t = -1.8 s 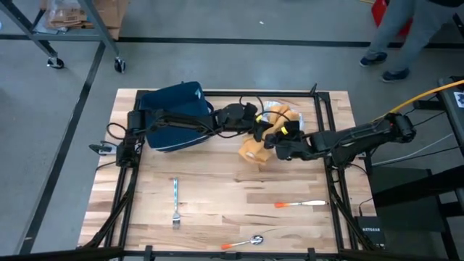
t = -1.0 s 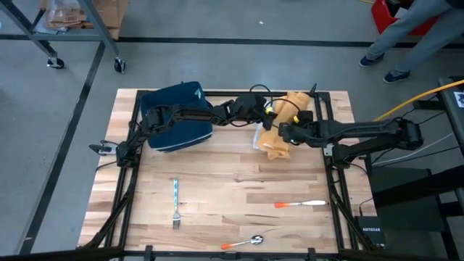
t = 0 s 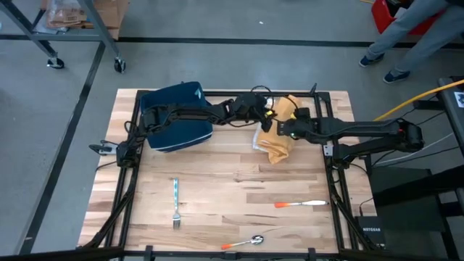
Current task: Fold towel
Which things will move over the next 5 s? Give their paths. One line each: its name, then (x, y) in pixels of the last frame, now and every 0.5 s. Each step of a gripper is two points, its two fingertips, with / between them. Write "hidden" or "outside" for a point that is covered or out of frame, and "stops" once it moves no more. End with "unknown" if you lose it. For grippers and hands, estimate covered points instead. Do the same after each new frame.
robot's left gripper: (275, 111)/(277, 114) (276, 137)/(277, 141) (271, 150)/(272, 153) (271, 151)/(272, 155) (278, 159)/(278, 163) (275, 167)/(275, 172) (273, 154)/(273, 158) (273, 154)/(273, 158) (277, 150)/(277, 155) (259, 120)/(259, 125) (245, 118)/(245, 123)
robot's right gripper: (287, 122)/(293, 122) (288, 112)/(294, 112) (287, 120)/(293, 119) (285, 122)/(291, 121) (283, 112)/(289, 111) (287, 109)/(293, 108) (283, 113)/(288, 112) (282, 112)/(288, 111) (287, 107)/(293, 106) (299, 111)/(304, 110) (305, 118)/(310, 117)

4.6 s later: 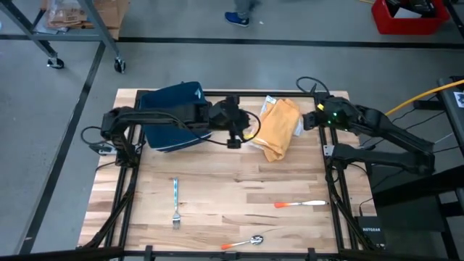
orange towel: (276, 129) (276, 129) (276, 129) (276, 129) (264, 138) (258, 150) (256, 163) (253, 176) stops
light grey towel: (275, 125) (274, 125) (274, 125) (273, 125) (262, 134) (257, 146) (254, 160) (252, 173) stops
robot's left gripper: (251, 118)/(252, 123) (242, 119)/(243, 124) (223, 133)/(225, 137) (236, 133)/(238, 136) (238, 137)/(240, 141) (235, 141)/(237, 144) (234, 149)/(235, 153) (205, 148)/(207, 151) (187, 152)/(190, 156) (186, 159)/(189, 161) (194, 162)/(197, 164)
robot's right gripper: (302, 115)/(307, 114) (303, 118)/(309, 117) (301, 130)/(306, 128) (285, 120)/(289, 120) (269, 131)/(274, 130) (258, 164)/(262, 161) (253, 177)/(256, 173) (263, 165)/(264, 160) (284, 155)/(286, 150) (291, 156)/(294, 152) (286, 163)/(288, 160)

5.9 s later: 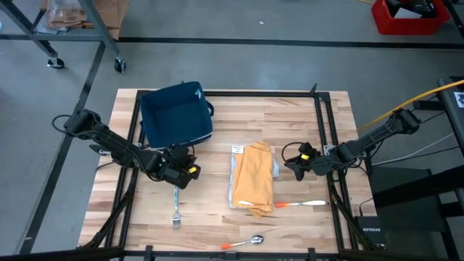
orange towel: (253, 179) (253, 179) (253, 179) (253, 179) (251, 179) (247, 180) (245, 180) (243, 180) (240, 180) stops
light grey towel: (252, 176) (252, 176) (252, 176) (252, 176) (250, 176) (245, 177) (243, 178) (241, 178) (238, 177) stops
robot's left gripper: (194, 156)/(197, 158) (199, 164)/(203, 167) (207, 165)/(213, 168) (221, 175)/(226, 176) (226, 172)/(232, 173) (236, 178)/(241, 180) (237, 180)/(240, 182) (238, 181)/(239, 182) (238, 181)/(238, 182) (233, 177)/(234, 178) (230, 174)/(233, 176)
robot's right gripper: (285, 165)/(287, 161) (282, 166)/(285, 163) (276, 168)/(280, 165) (271, 178)/(277, 177) (266, 180)/(272, 180) (253, 178)/(260, 178) (247, 179)/(252, 179) (246, 178)/(248, 178) (243, 176)/(245, 176) (238, 174)/(240, 172) (241, 176)/(245, 175)

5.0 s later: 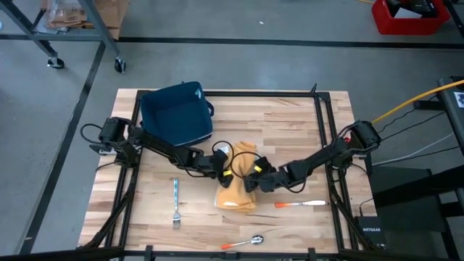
orange towel: (239, 178) (237, 180) (238, 181) (239, 183) (238, 184) (238, 186) (236, 189) (233, 191) (234, 187) (229, 177) (218, 167)
light grey towel: (236, 176) (235, 177) (236, 178) (236, 179) (235, 180) (235, 182) (233, 184) (231, 187) (232, 184) (228, 174) (219, 167)
robot's left gripper: (230, 174)/(233, 176) (227, 173)/(231, 177) (226, 173)/(230, 177) (225, 176)/(229, 180) (229, 183)/(233, 187) (232, 185)/(235, 189) (232, 192)/(233, 194) (230, 190)/(231, 192) (230, 186)/(231, 188) (227, 177)/(228, 179) (216, 165)/(217, 168)
robot's right gripper: (241, 176)/(245, 175) (242, 181)/(248, 179) (250, 186)/(256, 185) (246, 185)/(252, 186) (242, 182)/(247, 182) (240, 182)/(245, 181) (237, 186)/(239, 184) (235, 184)/(237, 182) (235, 180)/(237, 178) (233, 171)/(234, 169) (221, 162)/(223, 159)

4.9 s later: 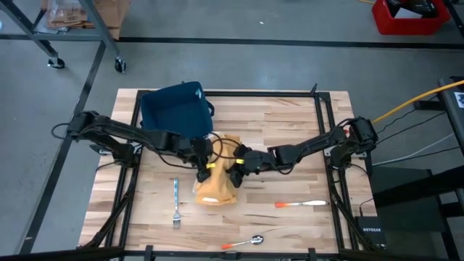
orange towel: (220, 171) (212, 149) (202, 131) (190, 115) (186, 113) (183, 116) (184, 118) (186, 120) (186, 120) (184, 121) (182, 122)
light grey towel: (219, 167) hidden hidden (191, 109) (189, 111) (186, 114) (188, 115) (191, 116) (192, 117) (197, 117) (200, 119)
blue fabric basket: (176, 117) (176, 117) (176, 117) (176, 117) (179, 117) (183, 116) (185, 116) (188, 115) stops
robot's left gripper: (218, 168)/(218, 170) (213, 150)/(213, 153) (203, 112)/(204, 114) (191, 109)/(193, 110) (174, 118)/(176, 119) (170, 119)/(174, 120) (164, 115)/(172, 117) (152, 117)/(160, 120) (174, 112)/(181, 115) (177, 127)/(184, 132) (174, 136)/(180, 141)
robot's right gripper: (223, 164)/(225, 162) (218, 146)/(219, 144) (203, 107)/(205, 105) (195, 105)/(196, 104) (181, 114)/(182, 113) (183, 117)/(185, 116) (180, 114)/(186, 110) (183, 111)/(191, 108) (180, 104)/(187, 101) (169, 90)/(174, 84) (174, 70)/(177, 63)

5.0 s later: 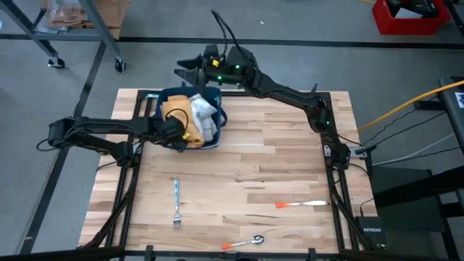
robot's left gripper: (174, 136)/(180, 141) (189, 122)/(195, 127) (194, 123)/(200, 129) (195, 134)/(201, 140) (197, 116)/(202, 123) (167, 100)/(171, 108) (131, 105)/(134, 112) (170, 133)/(169, 141) (181, 141)/(179, 149) (181, 138)/(180, 147) (176, 133)/(176, 142)
robot's right gripper: (174, 70)/(177, 63) (181, 66)/(182, 57) (188, 62)/(187, 52) (189, 63)/(187, 53) (193, 62)/(190, 52) (238, 54)/(235, 45) (283, 101)/(288, 93) (305, 126)/(305, 114) (289, 154)/(286, 143) (283, 164)/(279, 154) (296, 165)/(289, 153)

